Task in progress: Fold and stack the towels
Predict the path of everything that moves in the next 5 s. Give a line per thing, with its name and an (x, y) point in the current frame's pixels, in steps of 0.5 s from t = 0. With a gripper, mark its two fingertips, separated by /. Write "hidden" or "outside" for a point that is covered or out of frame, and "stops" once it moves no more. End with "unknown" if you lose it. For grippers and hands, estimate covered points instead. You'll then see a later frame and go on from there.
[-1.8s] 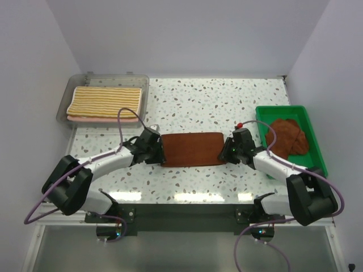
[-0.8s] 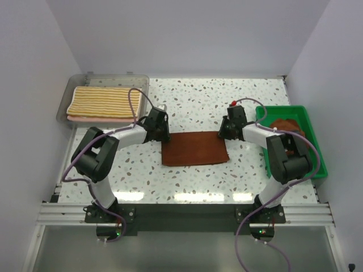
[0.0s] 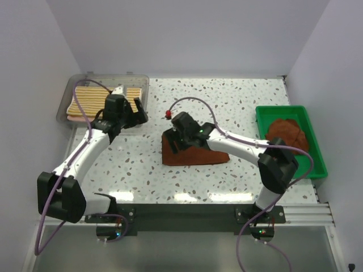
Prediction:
brown towel: (195, 148) (195, 148) (195, 148) (197, 148) (199, 148) (198, 148) (198, 148) (197, 147) (176, 128) (146, 107) (124, 101)
robot's left gripper: (130, 122)/(148, 117) (119, 137)/(137, 130) (118, 139)/(136, 133) (130, 148)/(146, 141) (148, 149)/(163, 141) (158, 156)/(172, 148) (166, 155)/(176, 148) (171, 151)/(171, 151) (155, 112)/(155, 112) (124, 92)/(124, 92) (99, 90)/(99, 90)
robot's right gripper: (172, 149)/(183, 142) (159, 165)/(167, 158) (165, 163)/(167, 161) (170, 163)/(170, 163) (176, 164)/(176, 164) (170, 156)/(170, 156) (169, 156)/(169, 156) (165, 160)/(175, 153) (172, 158)/(189, 148) (183, 162)/(199, 152) (183, 159)/(199, 148)

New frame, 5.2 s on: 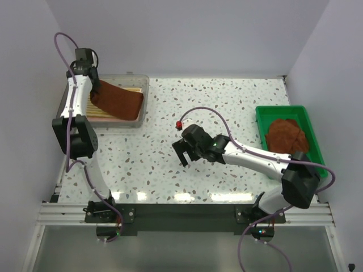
brown towel: (285, 141) (285, 141) (285, 141) (285, 141) (285, 141) (284, 143) (281, 121) (242, 108) (199, 145) (197, 148) (197, 148)
robot's left gripper: (93, 88)/(93, 88) (78, 97)/(88, 96) (73, 99)/(91, 94) (118, 111)/(136, 106) (132, 141)/(149, 141) (132, 144)/(149, 144) (132, 145)/(149, 145) (145, 129)/(162, 130) (151, 118)/(170, 119) (133, 112)/(154, 112) (153, 135)/(171, 136)
robot's right gripper: (182, 159)/(198, 148) (182, 159)/(199, 148) (203, 139)/(222, 133) (261, 119)/(281, 126) (270, 127)/(285, 138) (271, 138)/(274, 141) (279, 126)/(279, 126) (241, 85)/(242, 85) (199, 139)/(210, 134) (211, 132)/(221, 130) (205, 134)/(214, 133)

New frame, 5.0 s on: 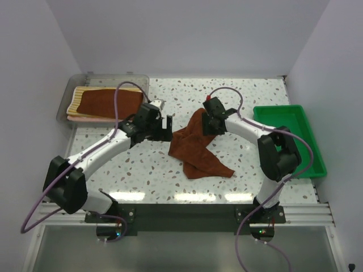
brown towel: (197, 148) (197, 148) (198, 148) (202, 146) (204, 145) (204, 145) (201, 146) (198, 149) (192, 149) (190, 151) (189, 152)
robot's left gripper: (155, 135)/(172, 137) (165, 144)/(180, 147) (166, 149)/(176, 151) (160, 165)/(170, 168) (171, 144)/(186, 146) (159, 140)/(174, 139) (148, 147)/(164, 146) (142, 146)/(158, 145) (134, 151)/(151, 149) (149, 159)/(165, 159) (157, 164)/(171, 168)
robot's right gripper: (205, 134)/(214, 133) (201, 134)/(209, 134) (209, 134)/(210, 134) (215, 133)/(216, 134) (214, 133)/(223, 133) (200, 136)/(212, 136) (197, 136)/(201, 136) (181, 147)/(181, 147) (166, 189)/(170, 182) (201, 148)/(210, 146) (196, 143)/(204, 141)

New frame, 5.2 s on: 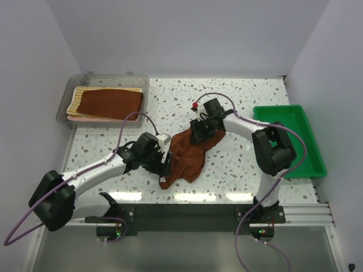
brown towel: (189, 153) (189, 153) (191, 149) (193, 146) (194, 142) (195, 142) (195, 142) (195, 142) (194, 138) (191, 110) (189, 83)
robot's left gripper: (158, 168)/(171, 174) (161, 172)/(172, 177) (172, 158)/(182, 162) (168, 144)/(181, 150) (161, 155)/(171, 156) (165, 159)/(172, 157) (164, 159)/(168, 158) (164, 158)/(166, 156) (165, 155)/(165, 155) (159, 108)/(159, 108) (141, 52)/(141, 52)
robot's right gripper: (192, 143)/(199, 141) (193, 146)/(194, 146) (203, 136)/(203, 136) (212, 131)/(212, 131) (213, 136)/(213, 136) (212, 138)/(212, 138) (212, 138)/(212, 138) (212, 138)/(212, 138) (212, 138)/(212, 138) (217, 96)/(217, 96) (234, 47)/(234, 47)

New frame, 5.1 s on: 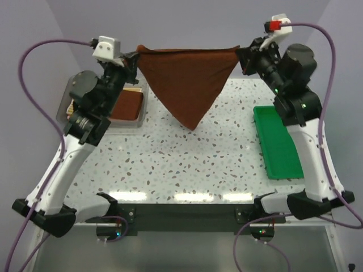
brown towel: (188, 79) (190, 101) (192, 116) (194, 118) (194, 117) (195, 115) (195, 112) stops
robot's left gripper: (137, 52)/(137, 52) (118, 51)/(118, 51) (157, 63)/(157, 63) (160, 68)/(160, 68) (163, 86)/(163, 86) (166, 90)/(166, 90) (166, 75)/(166, 75) (166, 82)/(166, 82) (165, 63)/(165, 63) (165, 67)/(165, 67) (164, 73)/(165, 73)
robot's right gripper: (239, 49)/(239, 49) (265, 52)/(265, 52) (230, 50)/(230, 50) (222, 65)/(222, 65) (222, 89)/(222, 89) (225, 81)/(225, 81) (227, 66)/(227, 66) (227, 84)/(227, 84) (229, 68)/(229, 68) (226, 64)/(226, 64) (226, 66)/(226, 66)

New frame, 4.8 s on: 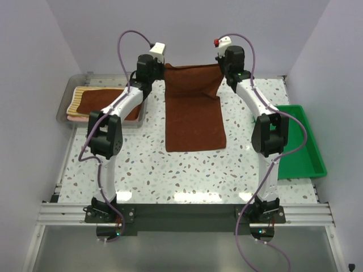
brown towel: (195, 108) (195, 114) (195, 121) (195, 124) stops
robot's left gripper: (164, 68)/(165, 68) (163, 79)/(164, 79) (164, 95)/(164, 95) (164, 99)/(165, 99) (163, 107)/(164, 107) (164, 121)/(165, 121) (164, 122)/(165, 122) (163, 115)/(164, 115) (164, 129)/(165, 129) stops
robot's right gripper: (226, 64)/(226, 64) (227, 73)/(227, 73) (226, 90)/(226, 90) (227, 95)/(227, 95) (227, 100)/(227, 100) (226, 112)/(226, 112) (226, 113)/(226, 113) (228, 114)/(228, 114) (225, 124)/(225, 124) stops

